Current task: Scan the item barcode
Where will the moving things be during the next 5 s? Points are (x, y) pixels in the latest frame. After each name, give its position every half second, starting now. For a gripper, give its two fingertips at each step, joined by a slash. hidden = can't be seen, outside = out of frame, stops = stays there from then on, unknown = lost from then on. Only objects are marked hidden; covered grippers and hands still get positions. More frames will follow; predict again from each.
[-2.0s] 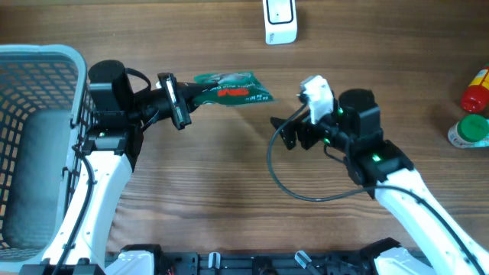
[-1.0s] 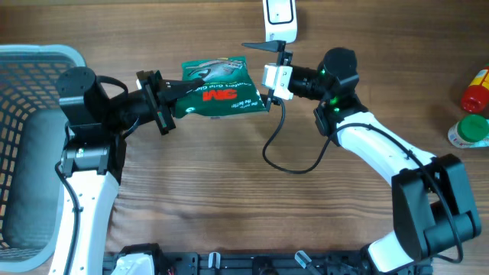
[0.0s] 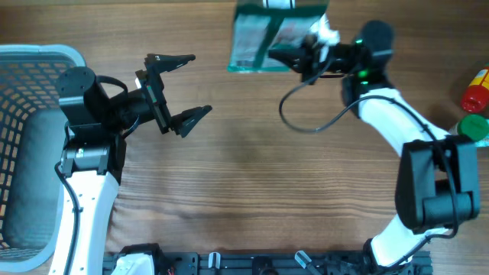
green 3M glove packet: (275, 37) (287, 71) (256, 108) (278, 57) (270, 18) (251, 5) hidden (438, 75) stops
robot's left gripper: (210, 105)/(194, 59) (195, 146)/(215, 119) (149, 176)/(181, 155) stops
robot's right gripper: (269, 52)/(269, 52) (291, 103)/(290, 103) (256, 135)/(256, 135) (280, 91)/(281, 91) (286, 31)/(287, 31) (274, 14)/(274, 13) (402, 15)/(403, 15) (395, 47)/(438, 48) (352, 82)/(387, 104) (378, 84)/(435, 71) (358, 138)/(405, 127)

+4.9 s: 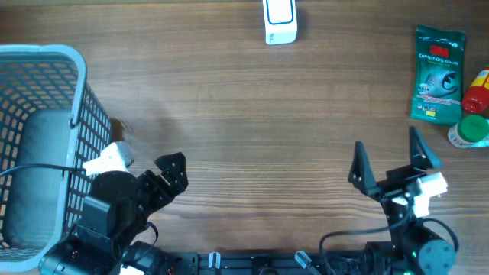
robot's left gripper: (150, 177)/(182, 156) (150, 177)/(182, 156) (150, 177)/(182, 156) (148, 176)/(180, 156) (133, 139)/(172, 139) (120, 148)/(160, 144) stops
robot's right gripper: (360, 141)/(410, 127) (350, 142)/(391, 139) stops

